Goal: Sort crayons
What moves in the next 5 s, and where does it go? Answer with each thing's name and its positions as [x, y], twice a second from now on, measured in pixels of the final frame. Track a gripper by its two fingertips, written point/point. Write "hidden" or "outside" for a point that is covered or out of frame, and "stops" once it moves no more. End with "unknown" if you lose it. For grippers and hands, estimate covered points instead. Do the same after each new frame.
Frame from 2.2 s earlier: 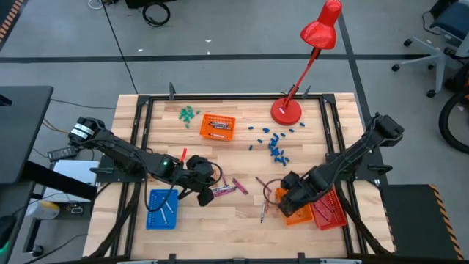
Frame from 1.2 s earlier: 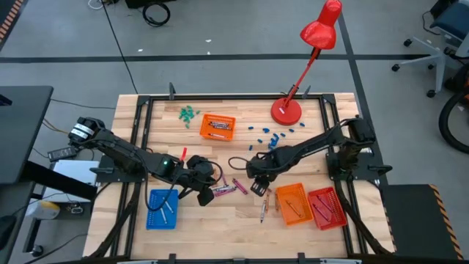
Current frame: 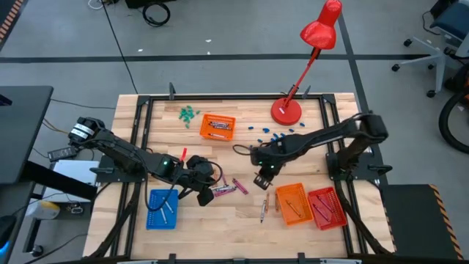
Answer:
pink crayon: [265, 178] [276, 180] hidden hidden [325, 205] stops
pink crayon: [241, 186] [241, 186] [241, 186] [241, 186] [241, 186] [241, 186] hidden hidden [241, 186] [246, 188] [251, 190]
robot's left gripper: [215, 181]/[216, 183] [215, 181]/[216, 183] [215, 181]/[216, 183] [215, 181]/[215, 183] [215, 180]/[216, 182] [215, 180]/[216, 182] [204, 178]/[205, 180] stops
robot's right gripper: [263, 180]/[263, 179] [294, 188]/[294, 187] [321, 206]/[323, 205] [319, 209]/[323, 206] [291, 192]/[294, 189] [257, 187]/[260, 183] [240, 188]/[242, 184] [242, 187]/[243, 183] [244, 186]/[245, 184] [247, 182]/[247, 181] [252, 187]/[253, 186]

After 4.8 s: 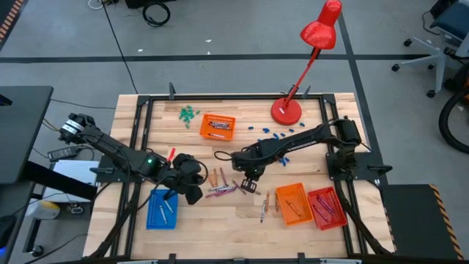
pink crayon: [251, 190] hidden hidden hidden hidden [244, 195] [244, 195] [244, 196] [244, 196] hidden [244, 196]
robot's left gripper: [203, 179]/[204, 181] [204, 178]/[204, 180] [204, 179]/[205, 180] [204, 179]/[205, 180] [204, 179]/[205, 180] [204, 179]/[205, 180] [204, 178]/[205, 180] [208, 188]/[209, 190] [222, 197]/[223, 198] [241, 194]/[243, 196] [239, 195]/[241, 196]
robot's right gripper: [250, 177]/[250, 177] [252, 194]/[254, 188] [250, 192]/[252, 185] [251, 193]/[252, 188] [251, 192]/[252, 191] [250, 187]/[250, 187] [244, 196]/[245, 191] [255, 188]/[257, 183] [265, 171]/[267, 164] [278, 172]/[278, 165] [283, 185]/[282, 178]

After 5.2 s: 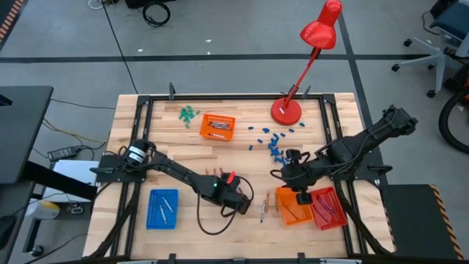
robot's left gripper: [234, 195]/[236, 196] [234, 191]/[235, 193] [230, 188]/[231, 190] [222, 187]/[223, 189] [222, 182]/[223, 184] [223, 184]/[224, 186] [223, 181]/[224, 188] [220, 182]/[221, 189] [217, 187]/[218, 193] [218, 190]/[218, 190] [223, 178]/[224, 179]
robot's right gripper: [283, 187]/[281, 180] [283, 191]/[281, 184] [281, 192]/[279, 185] [281, 188]/[279, 180] [279, 185]/[277, 177] [279, 184]/[277, 177] [278, 184]/[276, 176] [278, 183]/[276, 176] [277, 183]/[276, 176] [278, 184]/[276, 177] [277, 176]/[275, 169]

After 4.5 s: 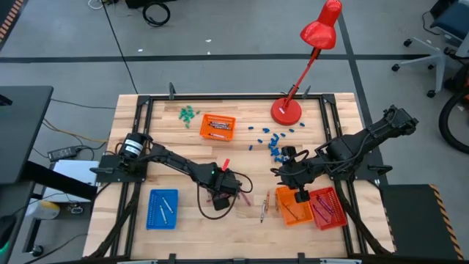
robot's left gripper: [218, 190]/[218, 190] [223, 178]/[224, 179] [227, 152]/[228, 152] [224, 124]/[225, 123] [222, 125]/[223, 123] [217, 127]/[222, 122] [224, 144]/[229, 146] [223, 179]/[228, 183] [223, 182]/[228, 187] [207, 192]/[209, 199] [205, 181]/[207, 188]
robot's right gripper: [278, 184]/[276, 177] [277, 176]/[275, 169] [276, 177]/[275, 170] [277, 177]/[275, 170] [276, 173]/[275, 166] [276, 171]/[275, 164] [276, 176]/[275, 169] [278, 188]/[276, 182] [266, 206]/[268, 200] [263, 224]/[262, 218] [261, 217]/[257, 212]

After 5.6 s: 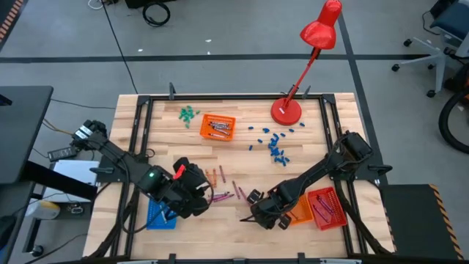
robot's left gripper: [207, 179]/[210, 186] [209, 181]/[212, 187] [209, 181]/[213, 187] [207, 174]/[211, 180] [210, 166]/[214, 172] [224, 188]/[225, 195] [233, 183]/[234, 190] [236, 185]/[236, 192] [236, 185]/[237, 191] [236, 186]/[236, 188] [234, 182]/[234, 183]
robot's right gripper: [265, 218]/[260, 214] [263, 213]/[261, 211] [258, 207]/[257, 206] [253, 200]/[253, 199] [252, 195]/[251, 194] [242, 189]/[242, 188] [240, 189]/[240, 188] [238, 188]/[238, 187] [238, 188]/[238, 187] [238, 188]/[238, 186] [246, 182]/[246, 175]

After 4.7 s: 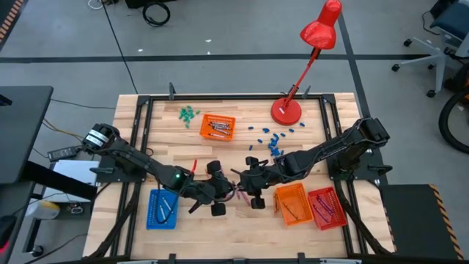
pink crayon: [244, 196] [244, 196] [244, 196] [244, 196] [244, 196] [244, 196] [244, 196] hidden hidden hidden [268, 193]
gray crayon: [232, 188] hidden hidden hidden [219, 128] stops
robot's left gripper: [236, 186]/[236, 188] [233, 171]/[233, 172] [216, 129]/[217, 130] [214, 121]/[214, 122] [213, 119]/[213, 125] [223, 132]/[223, 137] [220, 157]/[220, 162] [208, 188]/[210, 192] [199, 184]/[200, 189] [194, 183]/[195, 189] [194, 180]/[195, 186]
robot's right gripper: [239, 190]/[238, 185] [256, 175]/[257, 167] [272, 176]/[271, 168] [259, 155]/[261, 148] [246, 144]/[250, 138] [245, 161]/[249, 157] [245, 183]/[248, 179] [243, 197]/[246, 192] [239, 198]/[242, 193] [243, 203]/[245, 199] [256, 196]/[259, 193]

